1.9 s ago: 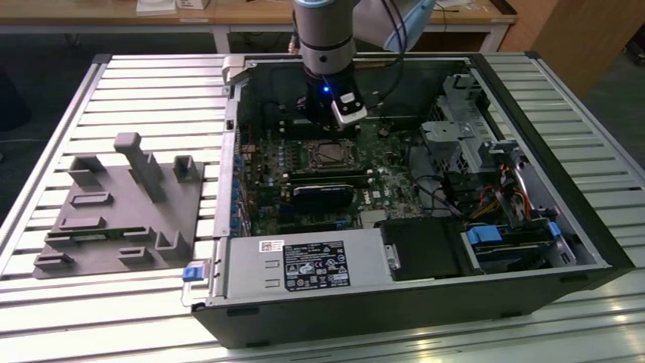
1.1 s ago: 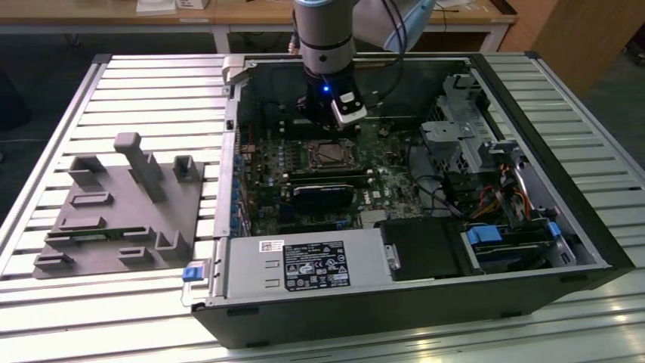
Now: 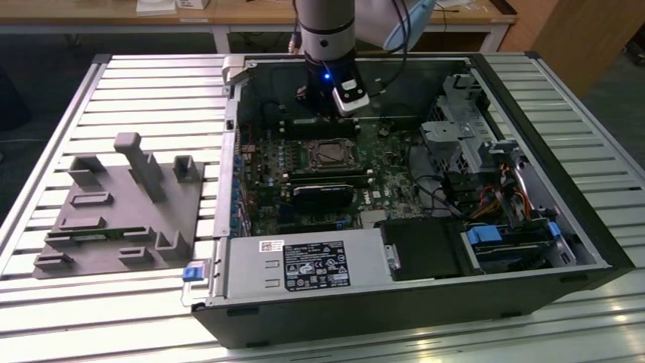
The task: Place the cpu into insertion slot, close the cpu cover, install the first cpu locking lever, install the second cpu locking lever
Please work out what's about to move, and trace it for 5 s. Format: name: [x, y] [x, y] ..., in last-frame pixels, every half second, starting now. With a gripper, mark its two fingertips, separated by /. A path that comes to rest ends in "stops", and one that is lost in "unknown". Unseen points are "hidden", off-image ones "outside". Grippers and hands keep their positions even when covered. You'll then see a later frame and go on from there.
gripper: [335, 134]/[335, 134] [335, 134]/[335, 134] [336, 135]/[335, 135] [336, 139]/[335, 139] [336, 144]/[336, 144] [337, 149]/[336, 149] [336, 154]/[335, 154] stops

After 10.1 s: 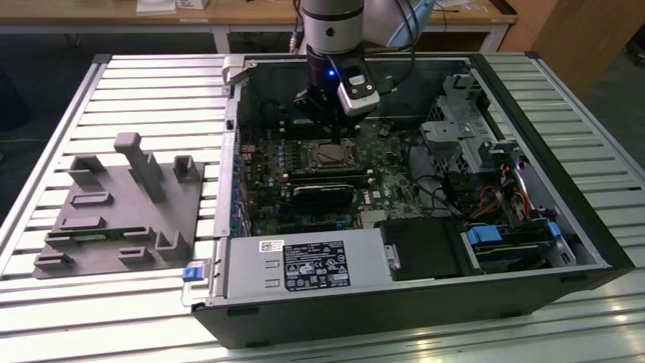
gripper: [337, 149]/[337, 149] [338, 151]/[337, 151] [339, 155]/[338, 155] [340, 159]/[339, 159] [339, 161]/[339, 161] [336, 160]/[336, 160] [332, 162]/[332, 162] [331, 163]/[330, 163] [328, 166]/[328, 166] [326, 169]/[325, 169] [324, 171]/[323, 171]

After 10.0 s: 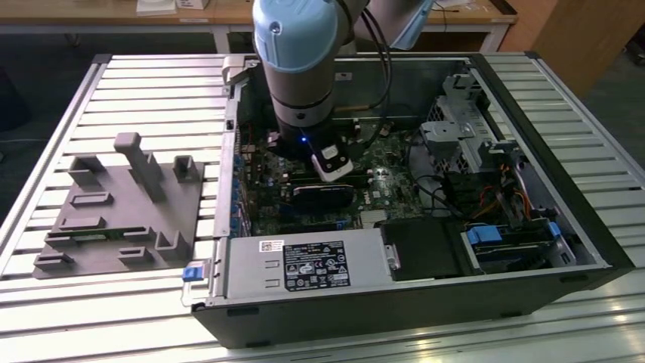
gripper: [312, 172]/[311, 172] [311, 173]/[310, 173] [310, 174]/[310, 174] [310, 174]/[310, 174] [310, 168]/[310, 168] [310, 163]/[310, 163] [312, 166]/[311, 166] [316, 170]/[316, 170] [324, 170]/[323, 170] [329, 168]/[328, 168] [333, 166]/[333, 166]

